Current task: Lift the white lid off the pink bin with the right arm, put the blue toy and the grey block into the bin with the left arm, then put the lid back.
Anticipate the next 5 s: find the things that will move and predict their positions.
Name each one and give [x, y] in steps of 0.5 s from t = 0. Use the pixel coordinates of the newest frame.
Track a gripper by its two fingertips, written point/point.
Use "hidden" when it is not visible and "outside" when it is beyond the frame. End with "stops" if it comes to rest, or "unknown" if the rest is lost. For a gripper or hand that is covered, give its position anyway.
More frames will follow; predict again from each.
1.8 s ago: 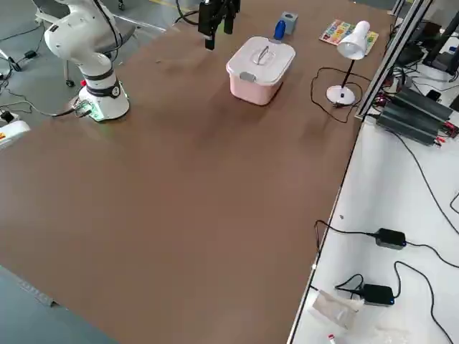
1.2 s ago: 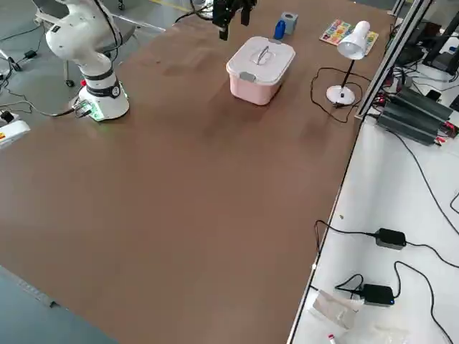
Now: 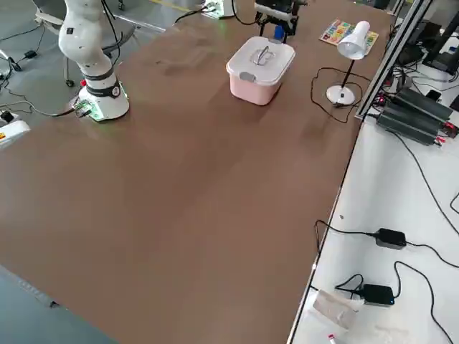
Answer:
white lid with grey handle: [260, 59] [260, 59] [260, 59] [260, 59] [260, 59] [260, 57] [260, 54] [260, 51] [259, 60] [257, 68] [255, 74]
blue toy: [280, 30] hidden hidden hidden [295, 21] [299, 16] [306, 8] [313, 1] [296, 18] hidden hidden
left gripper: [260, 37]/[284, 43] [258, 40]/[280, 47] [255, 44]/[275, 52] [253, 49]/[270, 55] [257, 52]/[265, 55] [259, 51]/[263, 52] [260, 47]/[263, 48] [260, 43]/[264, 44] [260, 52]/[264, 53] [259, 59]/[262, 61] [257, 65]/[260, 67]
right gripper: [280, 19]/[288, 24] [279, 22]/[286, 27] [278, 24]/[284, 29] [281, 24]/[285, 27] [290, 19]/[294, 22] outside outside outside [288, 19]/[293, 22] [282, 29]/[287, 32] [277, 38]/[283, 43]

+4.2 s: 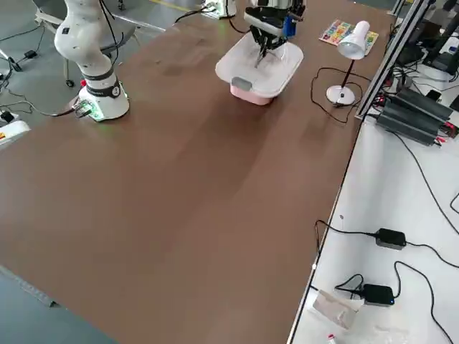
white lid with grey handle: [259, 63] [256, 71] stops
grey block: hidden hidden hidden hidden [289, 22] [289, 22] [289, 22] [289, 22] [290, 22] [297, 19] [309, 10]
left gripper: [260, 55]/[264, 57] [258, 62]/[261, 64] stops
right gripper: [288, 19]/[293, 22] [278, 35]/[283, 39] [283, 32]/[289, 38] [300, 17]/[304, 24] [306, 9]/[309, 17] [296, 13]/[299, 20] [288, 17]/[290, 21] [288, 17]/[290, 21] [289, 17]/[292, 20] [296, 13]/[299, 16] [309, 4]/[312, 7]

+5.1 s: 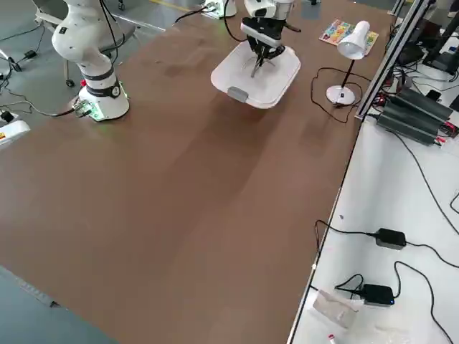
white lid with grey handle: [256, 73] [256, 73] [256, 73] [256, 73] [258, 71] [264, 61] [270, 52] [268, 56] [266, 58] [263, 61] [263, 61]
left gripper: [257, 64]/[261, 66] [257, 64]/[261, 66] [257, 64]/[261, 66] [258, 64]/[261, 66] [259, 62]/[263, 63] [265, 53]/[269, 54] [270, 45]/[274, 46] [268, 49]/[272, 50] [266, 52]/[270, 53] [264, 54]/[268, 56] [263, 55]/[267, 56]
right gripper: [311, 2]/[314, 5] [298, 15]/[301, 18] [285, 27]/[287, 30] [278, 34]/[282, 37] [300, 15]/[306, 22] outside outside outside outside outside outside

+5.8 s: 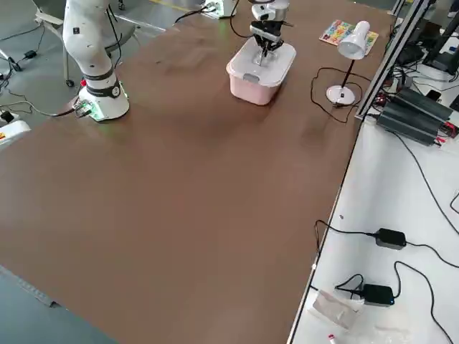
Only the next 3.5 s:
left gripper: [263, 55]/[266, 57] [259, 55]/[266, 58] [256, 53]/[268, 59] [254, 50]/[273, 58] [256, 46]/[277, 54] [247, 51]/[269, 54] [234, 59]/[257, 55] [224, 64]/[248, 56]

